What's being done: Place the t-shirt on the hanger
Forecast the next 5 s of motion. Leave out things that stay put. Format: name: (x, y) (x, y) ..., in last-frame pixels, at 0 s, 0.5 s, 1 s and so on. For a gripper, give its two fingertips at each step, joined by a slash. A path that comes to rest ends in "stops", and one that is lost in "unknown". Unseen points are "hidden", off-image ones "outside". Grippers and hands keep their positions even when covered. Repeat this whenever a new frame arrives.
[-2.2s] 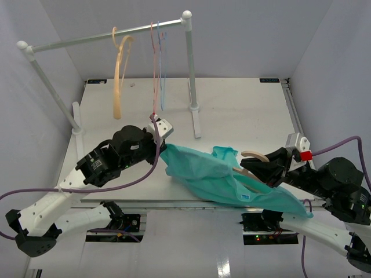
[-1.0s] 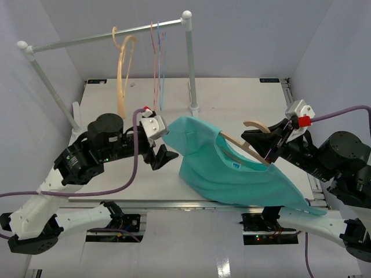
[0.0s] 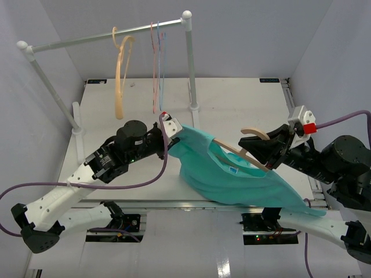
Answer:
teal t-shirt: (232, 175) (229, 167) (226, 157) (226, 150) (228, 150) (230, 169) (231, 183) (228, 180) (225, 177) (220, 176) (215, 176)
wooden hanger with thick hook: (241, 157) (235, 145) (226, 131) (229, 121) (234, 119) (227, 143) (220, 162) (220, 159) (220, 156) (215, 156) (208, 158)
robot's left gripper: (179, 139)/(179, 139) (170, 130)/(170, 131) (167, 105)/(184, 123) (128, 84)/(153, 105) (173, 109)/(187, 133) (167, 115)/(177, 145) (190, 141)/(189, 166) (192, 159)/(192, 159) (191, 157)/(191, 159) (188, 155)/(188, 157) (180, 158)/(180, 160)
robot's right gripper: (238, 140)/(239, 140) (232, 142)/(232, 141) (213, 133)/(213, 132) (233, 100)/(234, 99) (230, 98)/(231, 97) (217, 146)/(217, 145) (213, 150)/(213, 149) (212, 148)/(212, 147) (210, 160)/(215, 142) (228, 169)/(237, 146) (235, 176)/(243, 154)

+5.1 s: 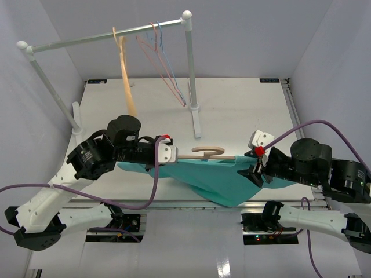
teal t-shirt: (213, 177) (214, 175) (214, 172) (210, 155) (203, 128) (194, 101) (185, 89) (181, 85) (181, 87) (181, 89) (182, 91)
wooden hanger with thick hook: (206, 158) (206, 153) (206, 147) (202, 124) (194, 90) (187, 57) (181, 45) (177, 43) (175, 46) (174, 49) (173, 49)
robot's left gripper: (178, 159)/(178, 161) (177, 147)/(178, 161) (163, 113)/(178, 134) (141, 96)/(165, 109) (138, 102)/(161, 112) (121, 103)/(145, 112) (125, 107)/(147, 118) (124, 112)/(146, 124) (126, 114)/(147, 126) (138, 117)/(158, 129) (160, 126)/(178, 136)
robot's right gripper: (237, 171)/(243, 156) (233, 166)/(233, 164) (234, 165)/(235, 164) (233, 165)/(233, 164) (222, 123)/(223, 122) (208, 84)/(209, 83) (199, 71)/(200, 70) (192, 68)/(193, 68) (188, 70)/(189, 69) (197, 87)/(217, 80) (230, 119)/(251, 116)

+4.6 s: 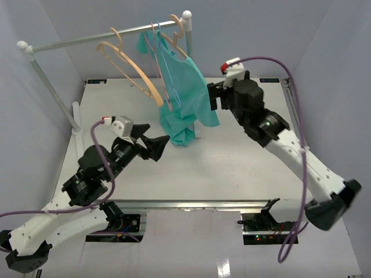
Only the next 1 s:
robot's left gripper: (151, 125)/(169, 135) (160, 129)/(178, 139) (158, 137)/(176, 147)
robot's right gripper: (211, 93)/(233, 86) (225, 134)/(245, 132) (223, 144)/(241, 140)

